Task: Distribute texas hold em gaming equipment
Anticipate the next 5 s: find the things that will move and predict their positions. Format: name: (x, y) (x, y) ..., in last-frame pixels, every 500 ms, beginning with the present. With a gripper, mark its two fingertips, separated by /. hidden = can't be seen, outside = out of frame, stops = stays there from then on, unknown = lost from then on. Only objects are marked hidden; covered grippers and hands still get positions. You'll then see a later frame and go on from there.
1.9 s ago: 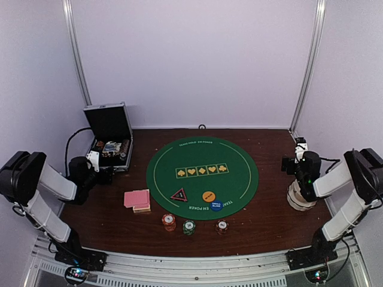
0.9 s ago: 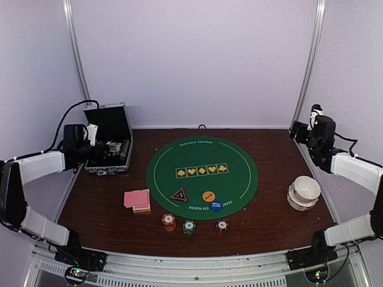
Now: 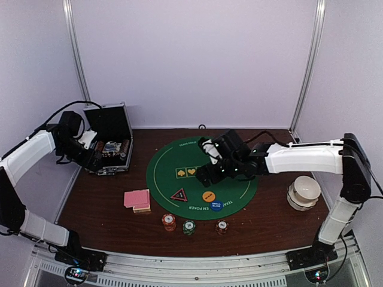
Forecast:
red and black triangular marker: (179, 196) (179, 196) (178, 196) (173, 193) (161, 184) (158, 181) stops
robot's left gripper: (85, 159)/(102, 167) (87, 157)/(103, 166) (89, 160)/(104, 169) (90, 158)/(104, 167) (90, 159)/(104, 168) (90, 161)/(104, 170) (91, 162)/(104, 171) (92, 161)/(105, 170) (92, 160)/(105, 169) stops
robot's right gripper: (197, 177)/(216, 166) (176, 200)/(190, 189) (180, 204)/(190, 195) (178, 200)/(183, 196) (166, 188)/(170, 185) (165, 188)/(179, 179) (196, 199)/(213, 188) (206, 200)/(219, 192) (204, 199)/(217, 193) (205, 201)/(218, 194) (204, 193)/(213, 188)

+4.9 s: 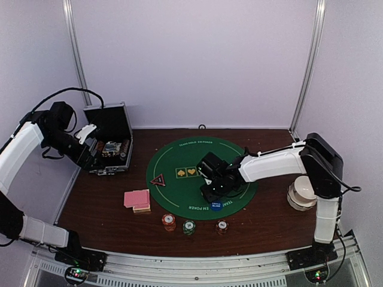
robot's right gripper: (205, 197)/(215, 192) (200, 171)/(206, 169) (198, 156)/(204, 155) (195, 152)/(203, 151) (199, 158)/(213, 154) (203, 205)/(216, 196) (209, 207)/(221, 198) (208, 208)/(219, 200) (215, 208)/(223, 203) (227, 208)/(237, 202) (219, 207)/(233, 196)

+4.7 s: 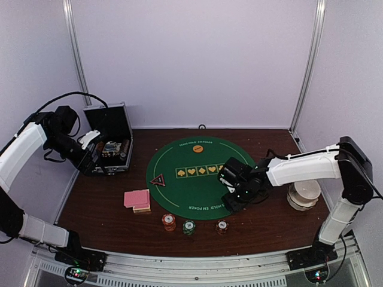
black poker chips: (222, 225) hidden hidden hidden hidden hidden hidden hidden hidden hidden (210, 152)
robot's right gripper: (226, 208)/(239, 199) (216, 219)/(230, 206) (215, 231)/(227, 218) (216, 232)/(226, 220) (217, 231)/(225, 222) (219, 227)/(226, 219) (211, 174)/(220, 169) (208, 155)/(215, 152) (206, 151)/(214, 149) (205, 152)/(217, 149) (205, 143)/(220, 138)

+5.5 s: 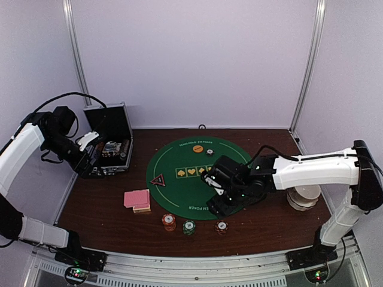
robot's right gripper: (211, 210)/(226, 197) (215, 228)/(230, 214) (216, 233)/(228, 222) (218, 232)/(226, 224) (219, 232)/(226, 224) (217, 232)/(227, 221) (217, 233)/(227, 222) (216, 231)/(225, 222) (216, 231)/(225, 222) (217, 230)/(224, 223) (205, 215)/(212, 208)

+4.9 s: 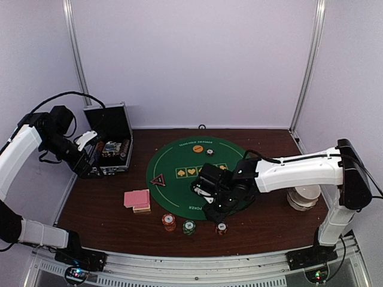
robot's right gripper: (208, 219)/(215, 211) (171, 198)/(178, 192) (166, 191)/(174, 186) (166, 193)/(177, 186) (178, 182)/(194, 171) (217, 225)/(234, 211) (214, 232)/(228, 220) (214, 233)/(226, 223) (215, 233)/(225, 224) (217, 231)/(224, 225) (217, 223)/(225, 217)

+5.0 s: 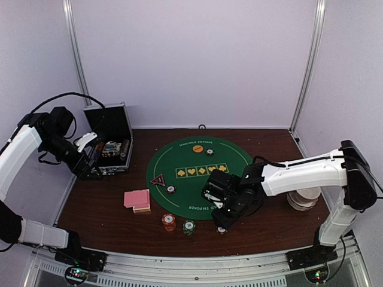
robot's right gripper: (217, 225)/(225, 218) (232, 188)/(241, 184) (240, 192)/(249, 189) (239, 193)/(252, 189) (208, 181)/(224, 171) (162, 222)/(176, 202) (159, 228)/(171, 209) (161, 227)/(171, 211) (163, 225)/(171, 212) (164, 223)/(170, 214) (163, 211)/(170, 202)

